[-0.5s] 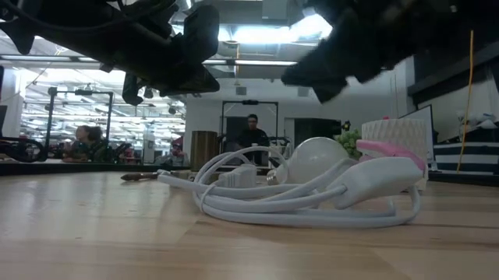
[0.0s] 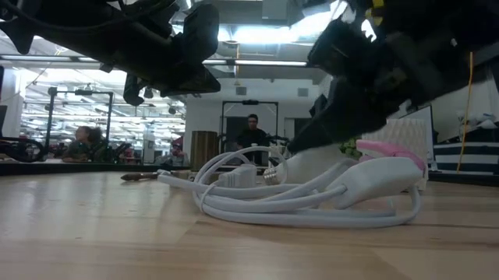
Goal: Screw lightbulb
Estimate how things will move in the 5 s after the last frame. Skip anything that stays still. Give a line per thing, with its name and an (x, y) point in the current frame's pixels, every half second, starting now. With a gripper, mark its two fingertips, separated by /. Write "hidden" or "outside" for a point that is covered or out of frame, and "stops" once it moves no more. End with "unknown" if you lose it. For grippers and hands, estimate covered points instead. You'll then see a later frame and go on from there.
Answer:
robot's left gripper: (219, 86)/(219, 86) (220, 82)/(220, 82) outside outside (180, 31)/(180, 31) (174, 85)/(174, 85) (147, 140)/(147, 140) (120, 166)/(120, 166) (130, 144)/(130, 144) (137, 113)/(137, 113) (137, 83)/(137, 83)
robot's right gripper: (292, 149)/(290, 149) (285, 136)/(284, 137) outside outside (400, 17)/(397, 20) (397, 69)/(395, 71) (399, 92)/(397, 93) (400, 86)/(398, 88) (405, 59)/(403, 61) stops

